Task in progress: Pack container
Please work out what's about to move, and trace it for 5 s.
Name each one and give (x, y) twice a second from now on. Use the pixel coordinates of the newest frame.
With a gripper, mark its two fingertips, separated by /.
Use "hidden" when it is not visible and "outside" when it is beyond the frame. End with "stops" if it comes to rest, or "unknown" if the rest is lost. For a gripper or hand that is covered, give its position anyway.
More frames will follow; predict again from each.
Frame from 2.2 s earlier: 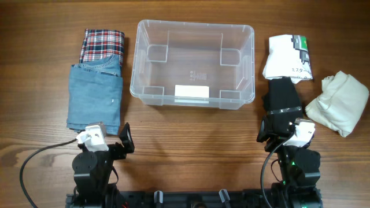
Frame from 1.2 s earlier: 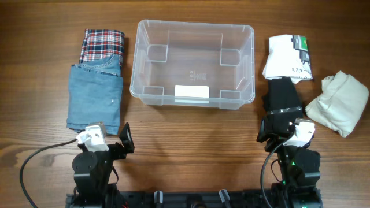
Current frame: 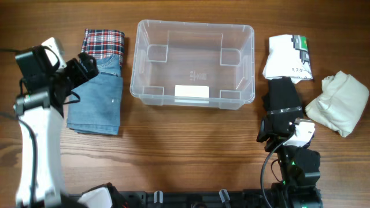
folded blue jeans: (95, 96) (95, 96) (93, 86) (91, 77) (106, 63) (163, 51) (173, 64) (171, 68) stops
folded plaid cloth: (102, 61) (102, 61) (102, 61) (102, 61) (102, 61) (102, 61) (102, 61) (102, 61) (103, 61) (102, 44) (169, 47)
robot's left gripper: (68, 74)/(93, 61) (62, 88)/(83, 77) (68, 98)/(85, 88) (88, 97)/(89, 96) (87, 59)/(89, 58) (168, 46)/(170, 45) (153, 56)/(171, 47) (64, 60)/(86, 48) (83, 68)/(98, 59) (94, 60)/(95, 59) (167, 49)/(168, 49)

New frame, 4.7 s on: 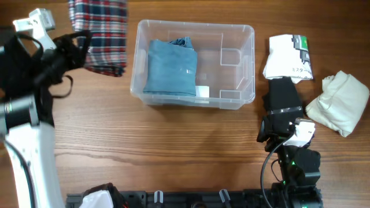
folded plaid cloth: (100, 33) (216, 56) (216, 63) (216, 70) stops
folded cream cloth: (339, 103) (339, 103) (339, 103) (339, 103) (339, 103) (339, 103) (339, 103) (339, 103) (330, 65) (231, 37) (173, 54)
robot's left gripper: (85, 36)/(86, 36) (207, 57)/(208, 56) (207, 73)/(224, 66) (88, 73)/(119, 62) (44, 103)/(73, 81) stops
robot's right gripper: (264, 119)/(292, 122) (263, 119)/(292, 122) (263, 119)/(292, 122) (263, 119)/(292, 122) (248, 120)/(270, 122) (274, 63)/(300, 74) (353, 82)/(368, 107) (347, 106)/(357, 129) (346, 92)/(347, 97) (237, 42)/(241, 43) (174, 60)/(183, 67)

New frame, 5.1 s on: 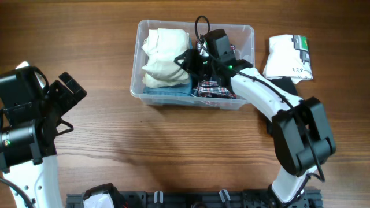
white printed shirt: (288, 58) (288, 58) (288, 58) (288, 58) (282, 58) (238, 49) (203, 61) (212, 68) stops
black taped garment: (284, 110) (284, 110) (284, 110) (284, 110) (283, 112) (283, 112) (283, 112) (283, 112) (280, 112) (280, 94) (247, 56)
robot's right gripper: (175, 61)/(185, 68) (269, 40)/(288, 48) (302, 60)/(318, 74) (297, 63)/(312, 74) (295, 65)/(296, 65) (245, 42)/(245, 42) (218, 61)/(219, 61) (257, 63)/(272, 66) (285, 99)/(307, 113) (276, 103)/(277, 104) (258, 52)/(259, 52)

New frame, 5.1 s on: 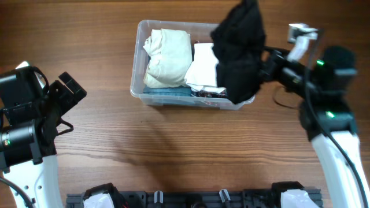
black taped garment: (239, 51) (216, 54) (210, 56) stops
robot's left gripper: (44, 103)/(73, 81) (44, 103)/(73, 81) (44, 103)/(73, 81) (44, 103)/(73, 81) (44, 103)/(73, 81) (44, 104)/(73, 82) (44, 104)/(73, 82) (44, 104)/(73, 82) (44, 104)/(73, 82) (53, 108)/(86, 90) (80, 121)/(113, 115)
robot's right gripper: (245, 47)/(246, 47) (216, 49)/(223, 53) (211, 27)/(211, 27) (199, 44)/(200, 44) (223, 98)/(248, 80) (256, 117)/(292, 98) (251, 129)/(282, 116) (244, 134)/(272, 124) stops

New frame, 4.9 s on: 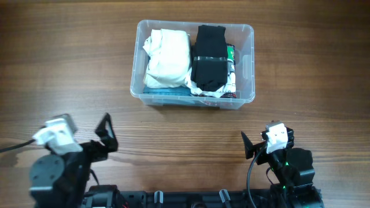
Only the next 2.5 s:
robot's left gripper: (72, 121)/(107, 114) (106, 124)/(134, 124) (111, 131)/(137, 129) stops

